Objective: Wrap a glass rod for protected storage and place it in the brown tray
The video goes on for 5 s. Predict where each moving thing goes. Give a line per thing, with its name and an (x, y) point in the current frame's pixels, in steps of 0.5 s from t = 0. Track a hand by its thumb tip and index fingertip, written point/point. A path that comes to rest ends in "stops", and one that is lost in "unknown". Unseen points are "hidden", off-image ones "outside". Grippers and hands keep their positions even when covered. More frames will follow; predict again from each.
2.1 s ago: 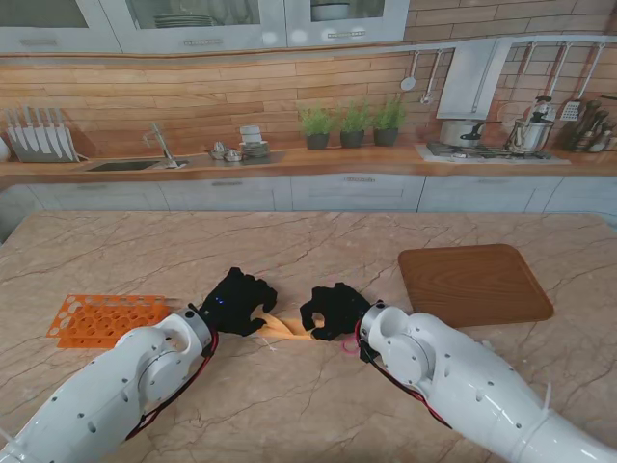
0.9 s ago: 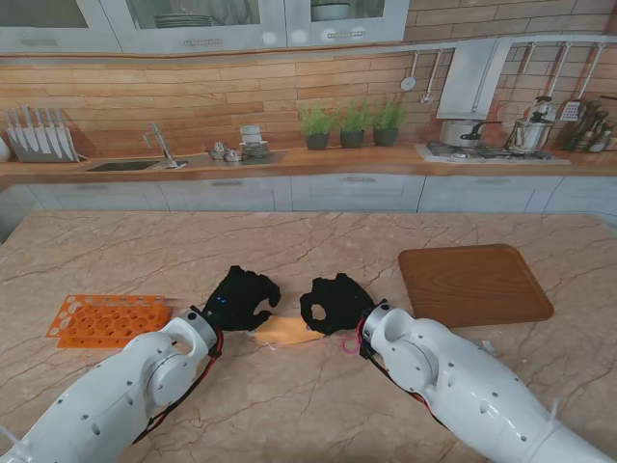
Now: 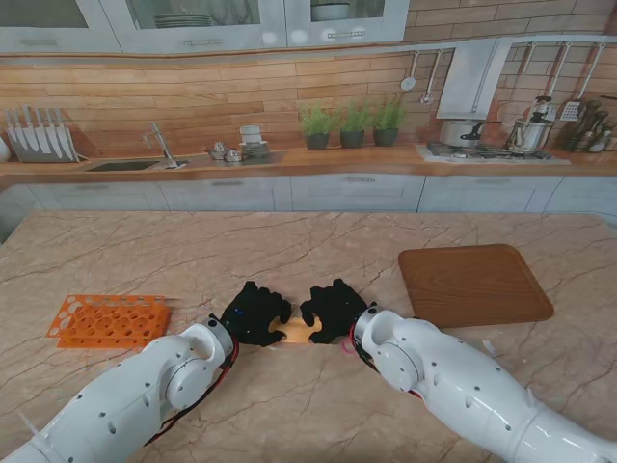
orange cloth wrap: (287, 330) (287, 330) (287, 330) (287, 328) (285, 327) (284, 324) (285, 322) (287, 315) (288, 311) stops
left hand: (283, 336)/(283, 321) (278, 334)/(281, 321) (274, 335)/(277, 322) (277, 336)/(279, 314) (288, 333)/(286, 302) (298, 336)/(296, 306) (303, 336)/(301, 308) (302, 324)/(304, 308) (302, 317)/(306, 305) (302, 313)/(308, 301) (306, 315)/(310, 300)
right hand: (312, 338)/(309, 323) (312, 338)/(308, 323) (312, 336)/(306, 325) (313, 333)/(308, 324) (309, 328)/(306, 319) (308, 325)/(303, 317) (307, 324)/(302, 315) (307, 319)/(304, 310) (308, 315)/(306, 305) (309, 311)/(308, 302) (310, 309)/(309, 299)

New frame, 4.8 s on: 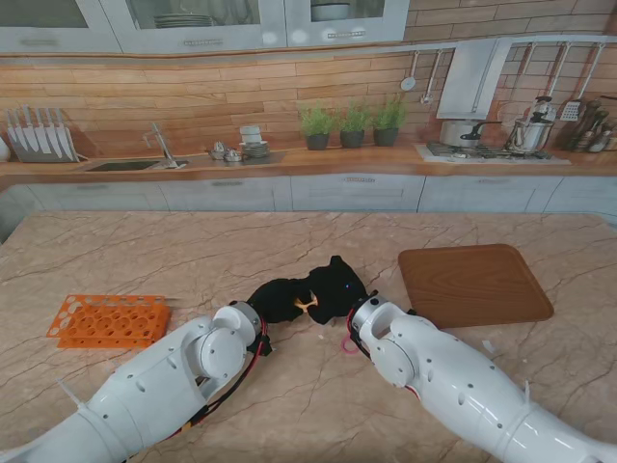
left hand: (303, 312)/(308, 300) (311, 319)/(312, 299) (320, 325)/(316, 299) (325, 317)/(316, 298) (323, 305)/(311, 296) (320, 304)/(310, 293) (316, 303)/(308, 290) (313, 301)/(304, 288) stops
right hand: (309, 310)/(308, 300) (311, 309)/(310, 298) (314, 308)/(312, 298) (321, 311)/(318, 299) (326, 314)/(322, 298) (332, 313)/(328, 294) (342, 316)/(338, 296) (354, 332)/(348, 311) (351, 339)/(345, 313) (351, 341)/(344, 315) (351, 347)/(344, 324)

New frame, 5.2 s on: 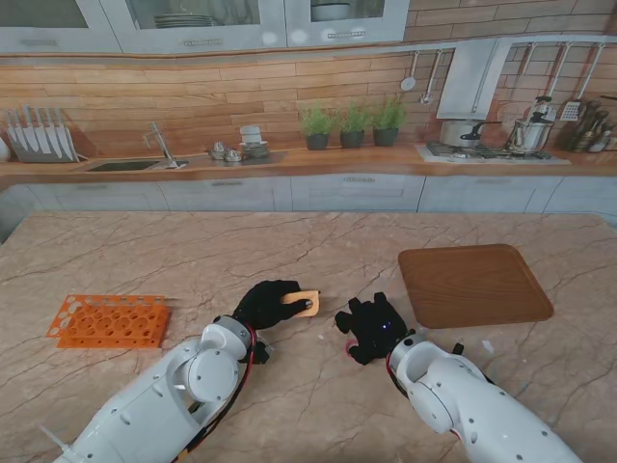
orange cloth wrap: (290, 305) (291, 308) (291, 307) (294, 306) (297, 306) (299, 307) stops
pink rubber band: (354, 347) (357, 353) (348, 334) (331, 307) (323, 296) stops
left hand: (310, 304)/(300, 290) (311, 307)/(301, 294) (311, 306)/(300, 293) (315, 305)/(305, 291) (318, 305)/(307, 291) (321, 309)/(309, 291) (325, 306)/(309, 291) (327, 306)/(308, 293) (327, 301)/(309, 293) stops
right hand: (351, 351)/(344, 330) (354, 354)/(350, 344) (345, 331)/(342, 324) (329, 302)/(328, 295) (323, 292)/(322, 283) (323, 291)/(321, 281) (322, 292)/(320, 283) (324, 295)/(320, 285) (326, 294)/(321, 284) (326, 297)/(323, 285) (328, 296)/(326, 287)

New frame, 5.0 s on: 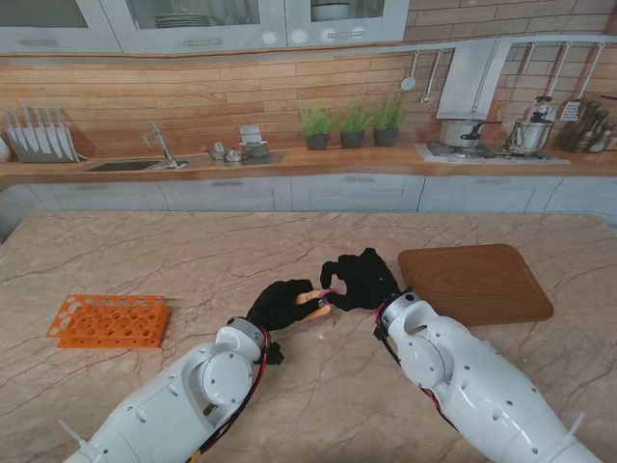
right hand: (328, 296)/(326, 287) (331, 293)/(331, 285) (331, 296)/(330, 287) (330, 299)/(328, 289) (329, 300)/(327, 290) (329, 300)/(327, 290) (332, 301)/(331, 290) (336, 298)/(336, 288) (337, 292)/(336, 284) (335, 288)/(334, 280) (336, 283)/(335, 275)

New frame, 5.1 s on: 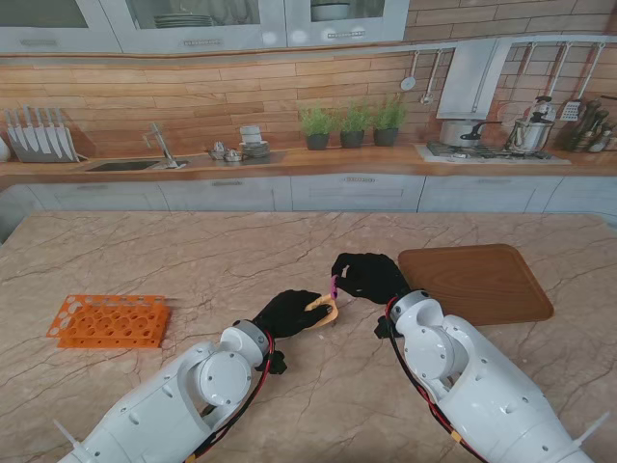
left hand: (330, 309)/(321, 296) (332, 313)/(322, 295) (337, 307)/(320, 298) (336, 302)/(320, 298) (333, 307)/(322, 294) (332, 309)/(323, 294) (331, 311)/(323, 295) (332, 309)/(324, 294) (332, 305)/(324, 290) (332, 301)/(324, 288) (332, 296)/(322, 288)
right hand: (336, 282)/(335, 274) (336, 288)/(335, 281) (334, 294)/(331, 287) (335, 294)/(332, 287) (335, 293)/(333, 286) (336, 292)/(336, 284) (337, 294)/(337, 285) (340, 291)/(340, 283) (341, 293)/(341, 285) (341, 296)/(340, 287) (338, 301)/(336, 288)

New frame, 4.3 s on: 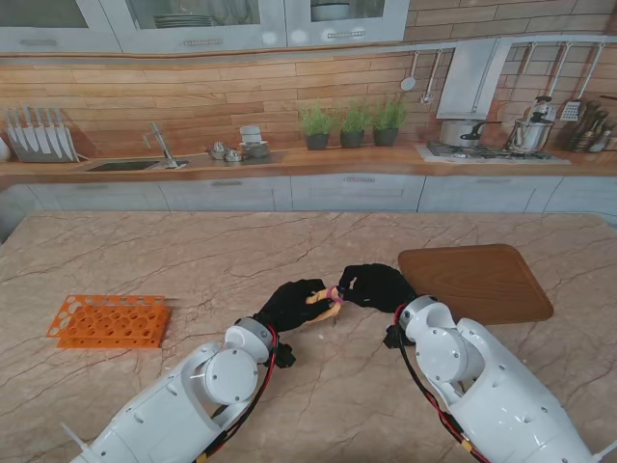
right hand: (342, 294)/(341, 287) (339, 299)/(337, 287) (335, 304)/(333, 288) (334, 309)/(331, 290) (337, 312)/(334, 293) (340, 312)/(337, 295) (342, 309)/(340, 298) (341, 305)/(338, 295) (339, 297)/(335, 289) (337, 292)/(334, 284) (336, 288)/(334, 281)

